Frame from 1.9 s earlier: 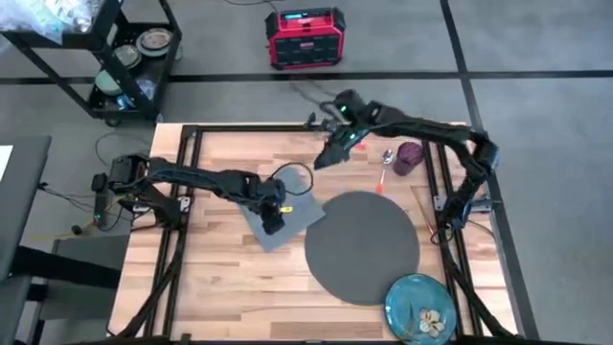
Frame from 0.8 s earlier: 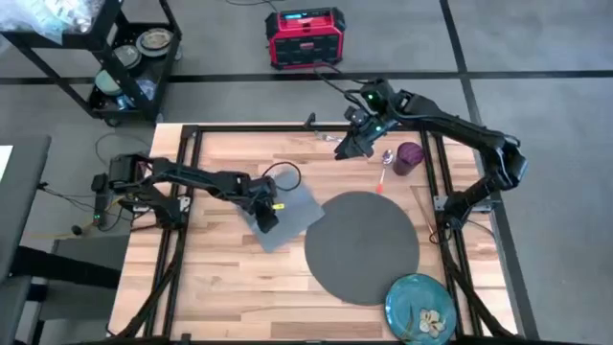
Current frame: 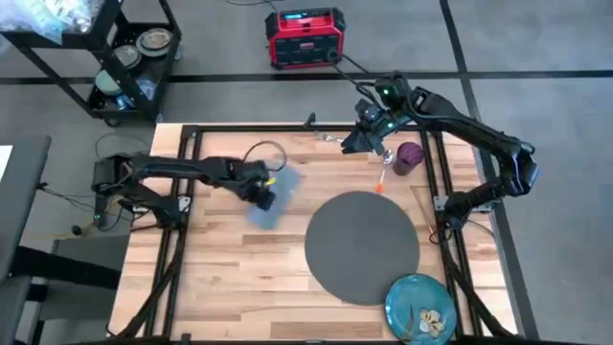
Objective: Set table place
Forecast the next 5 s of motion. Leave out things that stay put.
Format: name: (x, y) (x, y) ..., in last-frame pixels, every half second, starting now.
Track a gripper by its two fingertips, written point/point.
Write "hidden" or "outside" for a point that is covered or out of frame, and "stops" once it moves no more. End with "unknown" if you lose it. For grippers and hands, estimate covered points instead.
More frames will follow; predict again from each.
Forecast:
gray cloth napkin: (273, 198) (255, 212) (254, 215) (252, 218) (251, 231) (249, 241) stops
left gripper: (262, 208)/(270, 201) (248, 221)/(254, 216) (246, 217)/(252, 211) (256, 215)/(262, 208) (255, 227)/(261, 220) (257, 230)/(262, 223) (277, 199)/(280, 188) (305, 159)/(307, 149) (307, 158)/(312, 150) (309, 158)/(316, 152) (309, 155)/(319, 151)
right gripper: (341, 145)/(344, 153) (342, 148)/(345, 156) (345, 154)/(347, 161) (346, 159)/(349, 165) (359, 160)/(363, 164) (373, 162)/(377, 166) (382, 170)/(388, 172) (373, 169)/(378, 171) (373, 163)/(379, 166) (374, 158)/(380, 161) (371, 153)/(378, 158)

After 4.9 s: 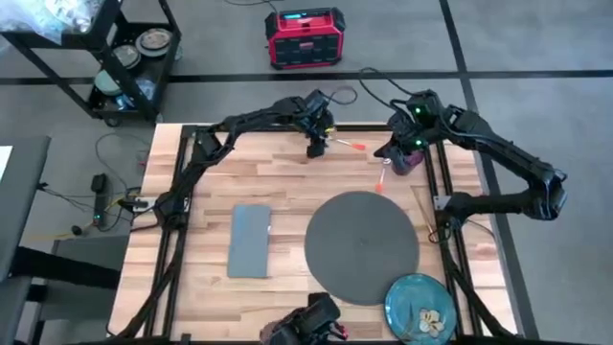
orange-handled fork: (342, 141) (342, 141) (342, 141) (342, 141) (342, 141) (340, 144) (337, 149) (335, 150) (334, 153) (331, 157) (328, 161)
left gripper: (310, 157)/(320, 153) (306, 148)/(317, 143) (302, 163)/(314, 158) (299, 172)/(312, 168) (298, 173)/(312, 168) (298, 174)/(311, 169) (296, 175)/(310, 171) (294, 180)/(308, 176) (292, 182)/(307, 178) (303, 174)/(316, 169) (318, 163)/(328, 157)
right gripper: (374, 153)/(380, 157) (358, 149)/(367, 160) (339, 140)/(349, 149) (331, 128)/(343, 141) (330, 128)/(344, 138) (333, 135)/(346, 145) (327, 151)/(336, 163) (327, 145)/(336, 156) (329, 146)/(340, 157) (344, 137)/(358, 150) (362, 125)/(379, 138)

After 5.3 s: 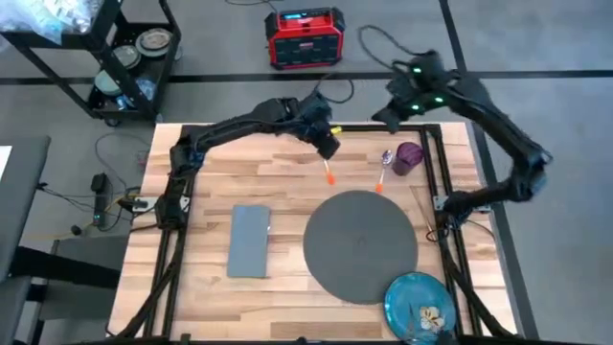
left gripper: (327, 157)/(335, 149) (327, 156)/(337, 149) (328, 155)/(339, 149) (323, 153)/(336, 150) (323, 152)/(338, 148) (305, 152)/(329, 149) (296, 155)/(326, 155) (312, 153)/(330, 149) (310, 161)/(330, 147) (290, 172)/(326, 163) (273, 179)/(321, 185)
right gripper: (373, 117)/(392, 131) (391, 130)/(409, 148) (409, 143)/(427, 165) (417, 149)/(434, 172) (416, 150)/(434, 173) (415, 150)/(433, 173) (412, 149)/(430, 171) (390, 147)/(408, 164) (356, 154)/(370, 165) (334, 157)/(346, 167) (321, 153)/(331, 163)

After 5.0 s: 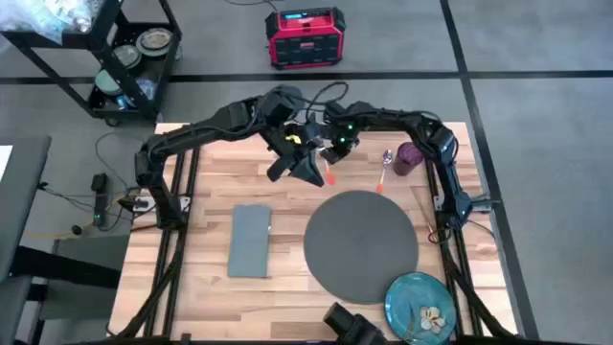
orange-handled fork: (326, 164) (322, 171) (319, 177) (316, 184) (316, 184) (316, 184) (315, 184) (312, 183) (293, 191) (265, 234) (251, 238)
left gripper: (273, 179)/(321, 185) (280, 177)/(316, 179) (288, 175)/(311, 172) (295, 172)/(306, 166) (312, 180)/(324, 179) (317, 181)/(331, 183) (317, 180)/(331, 184) (316, 184)/(328, 188) (296, 194)/(310, 199) (267, 233)/(283, 233) (250, 237)/(263, 233)
right gripper: (321, 153)/(331, 163) (329, 143)/(340, 154) (338, 134)/(349, 144) (347, 124)/(358, 135) (385, 132)/(396, 145) (409, 144)/(420, 156) (414, 149)/(425, 162) (414, 151)/(425, 164) (416, 153)/(427, 167) (419, 158)/(430, 170) (420, 161)/(432, 174)

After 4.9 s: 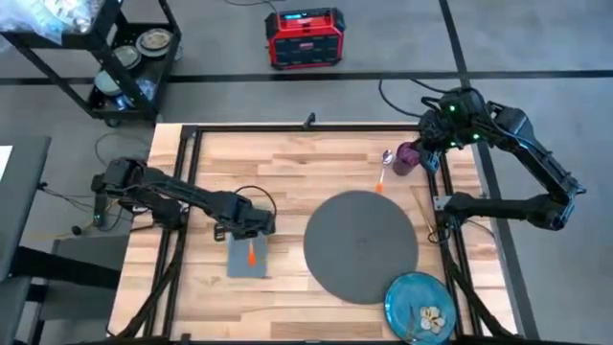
round dark gray placemat: (360, 247) (360, 247) (360, 247) (360, 247) (360, 247) (360, 247) (360, 247) (360, 247) (360, 247) (362, 246) (346, 245)
left gripper: (251, 236)/(263, 232) (246, 239)/(262, 235) (246, 236)/(263, 231) (255, 225)/(270, 220) (287, 206)/(293, 195) (310, 196)/(321, 185) (313, 208)/(326, 198) (308, 215)/(319, 206) (307, 233)/(317, 226) (315, 241)/(325, 236) (303, 242)/(314, 238)
right gripper: (420, 161)/(432, 173) (420, 162)/(432, 174) (420, 162)/(432, 174) (420, 162)/(432, 174) (418, 166)/(430, 178) (410, 181)/(423, 193) (407, 183)/(420, 194) (405, 200)/(419, 210) (402, 209)/(416, 219) stops

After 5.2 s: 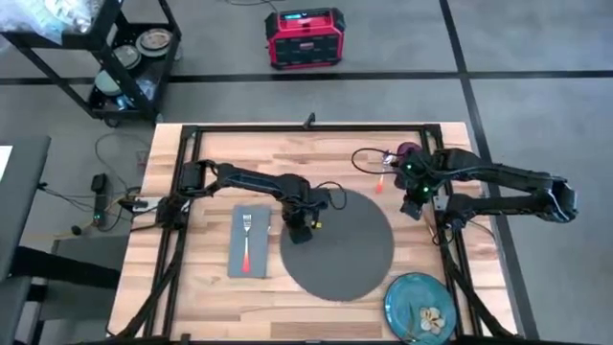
round dark gray placemat: (337, 244) (321, 240) (319, 232) stops
left gripper: (296, 242)/(307, 239) (285, 235)/(296, 232) (283, 227)/(293, 224) (308, 225)/(319, 218) (337, 242)/(349, 233) (366, 269)/(376, 257) (378, 287)/(386, 275) (377, 295)/(386, 284) (370, 300)/(382, 289) (357, 295)/(372, 283) (344, 279)/(360, 268)
right gripper: (401, 210)/(417, 219) (401, 210)/(417, 219) (402, 210)/(418, 219) (418, 228)/(433, 230) (421, 243)/(439, 241) (418, 237)/(440, 238) (415, 226)/(439, 230) (416, 227)/(440, 231) (422, 244)/(443, 249) (423, 270)/(442, 275) (420, 290)/(437, 293)

